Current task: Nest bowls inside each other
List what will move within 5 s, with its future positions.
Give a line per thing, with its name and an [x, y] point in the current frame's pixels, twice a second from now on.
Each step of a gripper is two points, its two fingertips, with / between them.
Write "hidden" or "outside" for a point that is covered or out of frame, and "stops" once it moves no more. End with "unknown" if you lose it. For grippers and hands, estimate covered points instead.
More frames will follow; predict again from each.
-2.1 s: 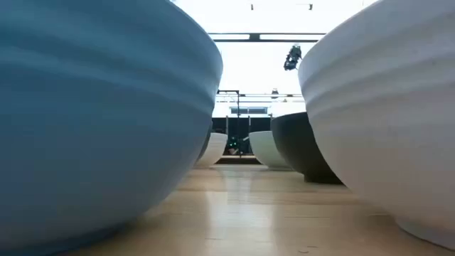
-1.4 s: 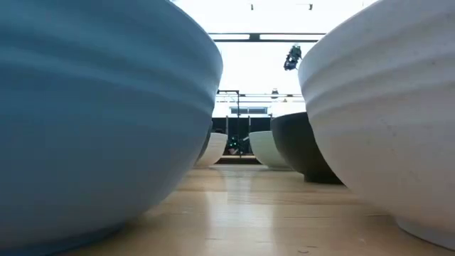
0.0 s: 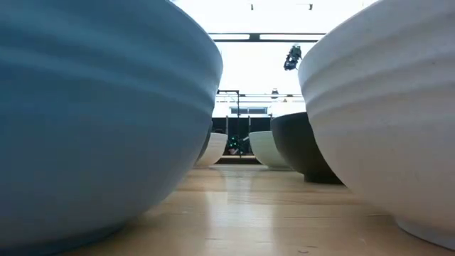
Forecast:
right gripper: outside outside outside outside outside [324, 30]/[328, 37] [323, 85]/[338, 85] [314, 117]/[330, 117] [310, 132]/[325, 132] [308, 133]/[324, 133] [306, 136]/[322, 136]

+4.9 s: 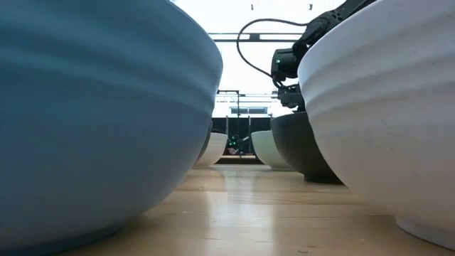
light green bowl: [286, 150] [287, 150] [287, 150] [279, 140] [254, 123] [224, 104] [208, 98] [215, 112] [222, 127] [226, 138] [227, 142]
cream bowl: [196, 149] [196, 149] [196, 149] [196, 149] [196, 149] [196, 149] [201, 149] [213, 149] [225, 149] stops
right gripper: [306, 135]/[323, 135] [306, 141]/[317, 141] [310, 141]/[315, 141] [301, 130]/[306, 130] [273, 117]/[278, 117] [241, 103]/[246, 105] [225, 99]/[229, 101] [234, 110]/[238, 111] [242, 120]/[246, 120] [242, 124]/[248, 123] [240, 120]/[246, 119]

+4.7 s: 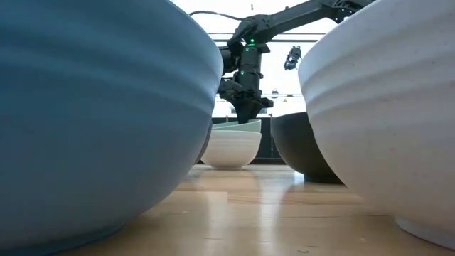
right gripper: [240, 124]/[247, 122] [240, 118]/[246, 117] [244, 119]/[248, 119] [247, 124]/[251, 124] [244, 121]/[248, 121] [243, 122]/[246, 122] [241, 124]/[244, 124] [244, 128]/[248, 128] [245, 124]/[248, 124] [247, 92]/[250, 92] [249, 62]/[253, 62]

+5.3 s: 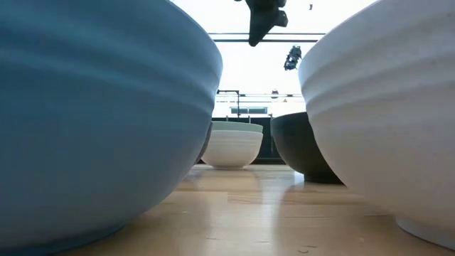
blue bowl: [32, 110] [32, 110] [32, 110] [32, 110] [32, 110] [32, 110] [32, 110] [30, 107] [23, 89] [67, 88] [83, 102]
right gripper: [251, 46]/[255, 46] [265, 11]/[269, 11] outside outside outside outside [338, 24]/[343, 24] [343, 39]/[350, 39] stops

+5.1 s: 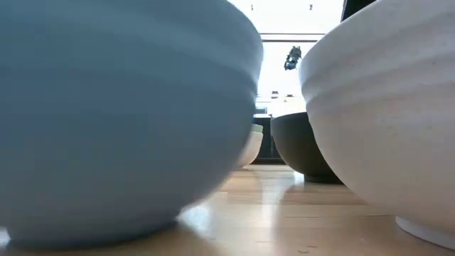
dark grey bowl: hidden hidden [88, 64] [85, 66] [82, 69] [86, 74] [91, 77] [103, 73] [110, 71] [110, 71] [103, 63]
blue bowl: [84, 105] [83, 108] [82, 111] [78, 111] [76, 112] [79, 115] [85, 117] [98, 113] [107, 110] [107, 110] [102, 92]

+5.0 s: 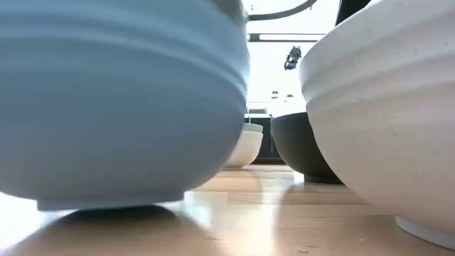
dark grey bowl: [103, 63] [107, 80] [146, 94] [158, 102] [163, 109] [168, 114] stops
blue bowl: [102, 92] [105, 100] [145, 124] [157, 133] [163, 139] [167, 143] stops
left gripper: outside [117, 100]/[135, 100] [150, 103]/[166, 103] [108, 91]/[178, 94] [48, 75]/[185, 82] [0, 58]/[188, 65] [0, 34]/[174, 30] [0, 18]/[165, 9] outside [104, 21]/[109, 21] [90, 66]/[96, 65]
right gripper: [334, 44]/[341, 44] [331, 46]/[337, 46] [329, 47]/[335, 47] [328, 47]/[335, 47] [328, 47]/[335, 47] [326, 49]/[333, 49] [316, 60]/[324, 60] [310, 59]/[318, 60] [309, 44]/[316, 46] [341, 60]/[352, 60] [352, 82]/[366, 82]

